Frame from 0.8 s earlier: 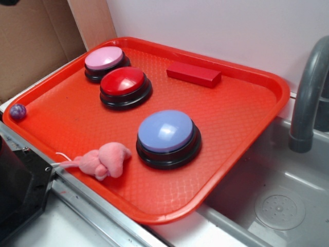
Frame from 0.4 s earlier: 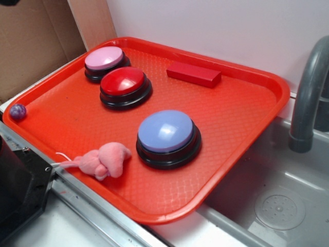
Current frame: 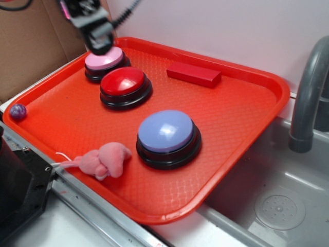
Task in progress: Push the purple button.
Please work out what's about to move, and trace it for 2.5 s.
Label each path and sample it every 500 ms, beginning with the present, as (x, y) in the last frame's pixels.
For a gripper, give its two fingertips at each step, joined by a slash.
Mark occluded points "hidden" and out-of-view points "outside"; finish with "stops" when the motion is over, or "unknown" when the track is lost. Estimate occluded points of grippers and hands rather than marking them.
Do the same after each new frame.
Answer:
robot's right gripper: (91, 28)/(110, 51) (137, 75)/(150, 108) (154, 123)/(170, 151) (165, 122)/(181, 152) (152, 85)/(167, 115) (143, 78)/(158, 107)

